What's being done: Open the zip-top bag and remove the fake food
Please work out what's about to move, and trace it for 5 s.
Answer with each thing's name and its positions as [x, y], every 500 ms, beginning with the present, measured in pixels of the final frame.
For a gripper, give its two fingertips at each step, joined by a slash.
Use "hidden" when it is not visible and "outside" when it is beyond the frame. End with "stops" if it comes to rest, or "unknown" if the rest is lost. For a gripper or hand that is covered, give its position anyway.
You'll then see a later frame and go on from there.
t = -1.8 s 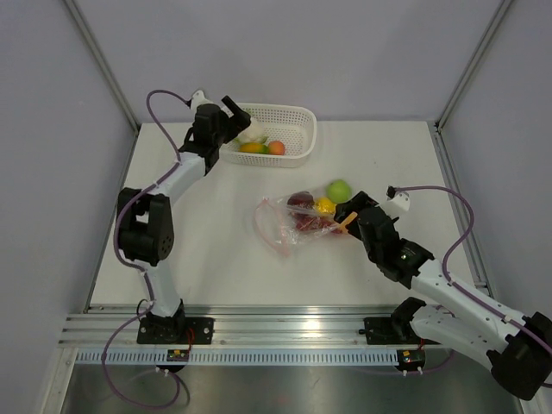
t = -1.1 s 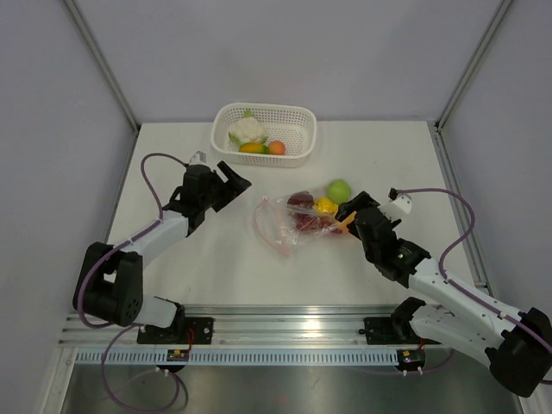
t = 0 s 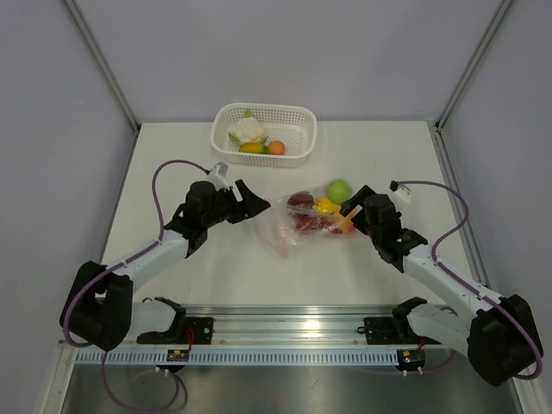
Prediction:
robot's left gripper: [254, 209]/[269, 204] [277, 213]/[287, 210] [285, 207]/[285, 207] [276, 199]/[276, 199] [275, 201]/[275, 201] [275, 202]/[275, 202] [264, 199]/[264, 199] [259, 198]/[267, 195] [252, 208]/[261, 202] [255, 215]/[255, 215] [266, 222]/[266, 222]
robot's right gripper: [344, 204]/[364, 219] [345, 203]/[366, 219] [357, 202]/[375, 220] [356, 213]/[366, 227] [348, 212]/[355, 224] [350, 217]/[350, 217] [360, 211]/[360, 211] [365, 219]/[365, 219] stops

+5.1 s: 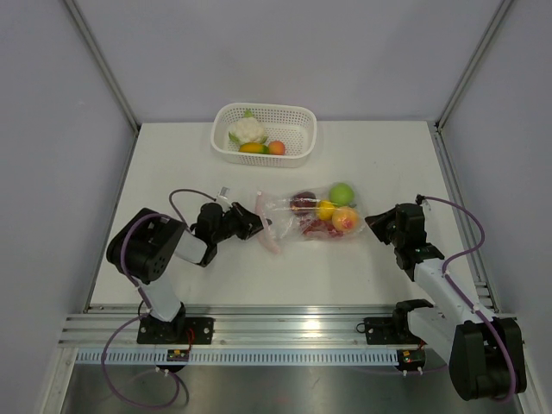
green apple: [342, 194] [342, 195] [343, 196] [345, 197] [346, 197] [345, 198] [346, 199] [346, 200] [347, 200] [350, 202] [352, 204]
robot's left gripper: [270, 221]/[271, 220] [280, 220]/[283, 215] [286, 222]/[292, 217] [284, 218]/[290, 212] [285, 216]/[291, 211] [283, 218]/[292, 211] [286, 217]/[295, 210] [286, 216]/[296, 207] [287, 215]/[299, 203] [291, 207]/[304, 196] [295, 207]/[308, 196]
robot's right gripper: [368, 218]/[368, 218] [366, 217]/[366, 217] [364, 217]/[364, 217] [360, 212]/[367, 221] [362, 193]/[376, 206] [332, 180]/[348, 191] [312, 177]/[326, 187] [303, 181]/[317, 190] [300, 178]/[315, 187] [299, 181]/[315, 189] [298, 188]/[314, 196]

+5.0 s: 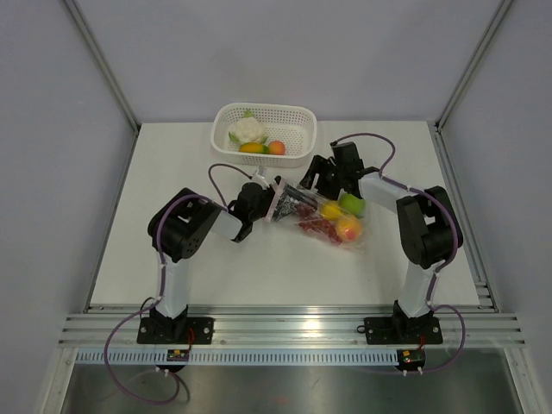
clear zip-top bag: [318, 215] [317, 215] [318, 216] [319, 219] [320, 221] [320, 221] [320, 221] [321, 220] [326, 218] [337, 215] [337, 214]
dark red apple: [305, 208] [304, 210] [303, 213] [302, 217] [301, 219] [301, 219] [300, 219] [300, 219] [296, 218] [285, 211] [274, 189]
bunch of red grapes: [320, 229] [320, 230] [321, 232] [322, 236] [323, 237] [323, 237] [323, 237] [324, 236] [332, 233] [344, 229] [346, 228]
green apple: [352, 204] [351, 204] [352, 206] [355, 208] [356, 210] hidden hidden hidden [365, 209] [376, 205] [378, 204]
yellow lemon: [331, 210] [330, 211] [331, 212] [334, 215] [335, 216] [335, 216] [335, 216] [335, 216] [341, 214] [354, 210] [355, 209]
large yellow-orange peach: [348, 229] [348, 229] [349, 230] [351, 234] [352, 236] [352, 236] [353, 237] [353, 235] [360, 230] [373, 227] [375, 226]
robot's left gripper: [295, 207]/[308, 196] [297, 207]/[309, 197] [298, 209]/[309, 199] [296, 215]/[306, 205] [293, 218]/[305, 207] [292, 218]/[303, 206] [294, 216]/[304, 204] [293, 218]/[303, 206] [293, 217]/[303, 205] [283, 215]/[293, 203] [268, 190]/[280, 178]
robot's right gripper: [298, 188]/[315, 195] [294, 189]/[310, 196] [296, 190]/[310, 196] [299, 187]/[315, 194] [309, 172]/[332, 181] [327, 189]/[350, 206] [324, 203]/[343, 226] [330, 205]/[338, 218] [347, 206]/[347, 206] [361, 203]/[361, 203] [358, 200]/[358, 201]

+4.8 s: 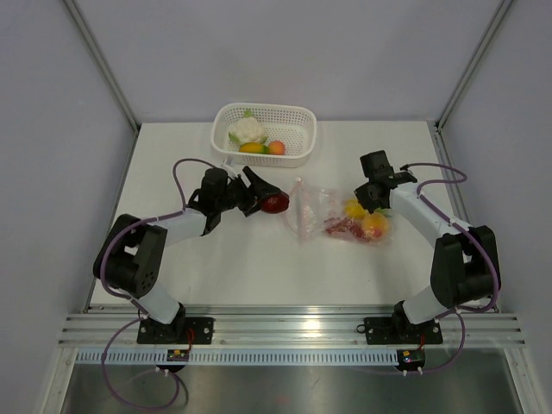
dark red apple: [274, 202] [272, 163] [269, 140] [266, 139] [277, 146] [292, 149] stops
small orange peach: [276, 149] hidden [276, 149] [278, 148] [292, 140] [301, 134] stops
robot's left gripper: [268, 203]/[279, 190] [265, 152]/[277, 139] [260, 143]/[273, 129] [252, 141]/[264, 126] [238, 135]/[255, 119] [215, 167]/[235, 152] [205, 185]/[224, 172] [219, 202]/[234, 189] [248, 214]/[261, 203] [275, 207]/[279, 204] [284, 214]/[289, 210]
robot's right gripper: [361, 202]/[361, 202] [351, 187]/[362, 202] [345, 178]/[360, 199] [344, 176]/[358, 196] [344, 176]/[359, 196] [342, 176]/[359, 195] [341, 178]/[360, 195] [341, 179]/[360, 197] [341, 181]/[360, 199] [345, 181]/[364, 199] [356, 183]/[375, 203]

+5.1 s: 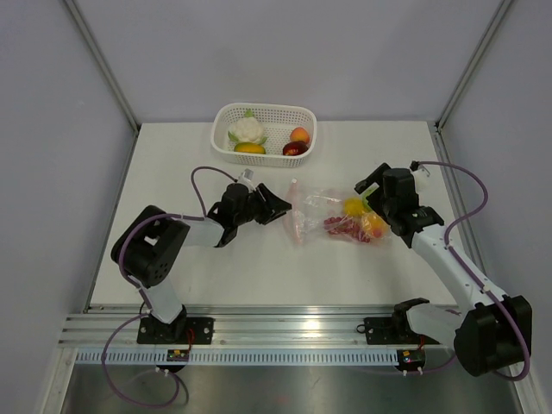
bunch of red grapes: [347, 228] [347, 228] [343, 229] [340, 229] [339, 229] [339, 229] [339, 229] [338, 229] [338, 228] [334, 225] [324, 221]
green apple: [374, 200] [374, 200] [373, 199] [365, 196] stops
yellow lemon: [354, 207] [354, 207] [351, 207] [345, 207] [343, 207] [342, 207] [342, 206] stops
large yellow-orange peach: [374, 225] [373, 224] [370, 224] [364, 221] stops
robot's left gripper: [286, 211]/[291, 206] [292, 213]/[298, 209] [298, 218]/[305, 213] [300, 224]/[308, 219] [308, 231]/[316, 226] [311, 232]/[318, 228] [313, 231]/[318, 227] [314, 229]/[316, 228] [317, 225]/[317, 225] [314, 221]/[314, 221] [304, 214]/[304, 214]
robot's right gripper: [359, 185]/[379, 205] [387, 189]/[403, 213] [374, 203]/[387, 227] [368, 198]/[381, 221] [366, 197]/[379, 220] [366, 197]/[378, 220] [366, 196]/[378, 219] [366, 196]/[378, 218] [365, 195]/[377, 218] [371, 206]/[372, 207] [377, 210]/[377, 210]

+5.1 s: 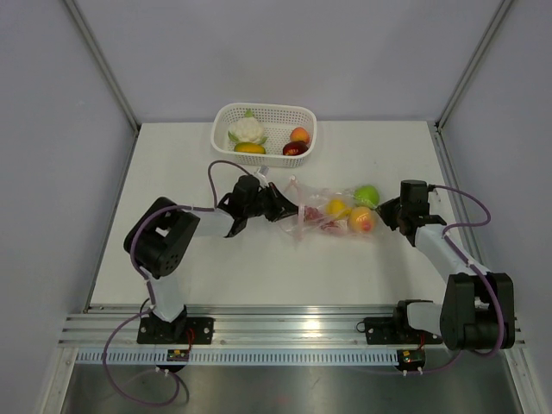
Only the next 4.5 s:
bunch of red grapes: [321, 220] [303, 213] [288, 203] [276, 193] [274, 139] [271, 128] [277, 138] stops
robot's left gripper: [300, 209]/[300, 209] [291, 201]/[291, 201] [280, 190]/[280, 190] [267, 177]/[267, 177] [265, 118]/[265, 118] [269, 110]/[269, 110] [272, 129]/[276, 125] [261, 128]/[267, 121] [267, 167]/[271, 163] [278, 202]/[279, 200]

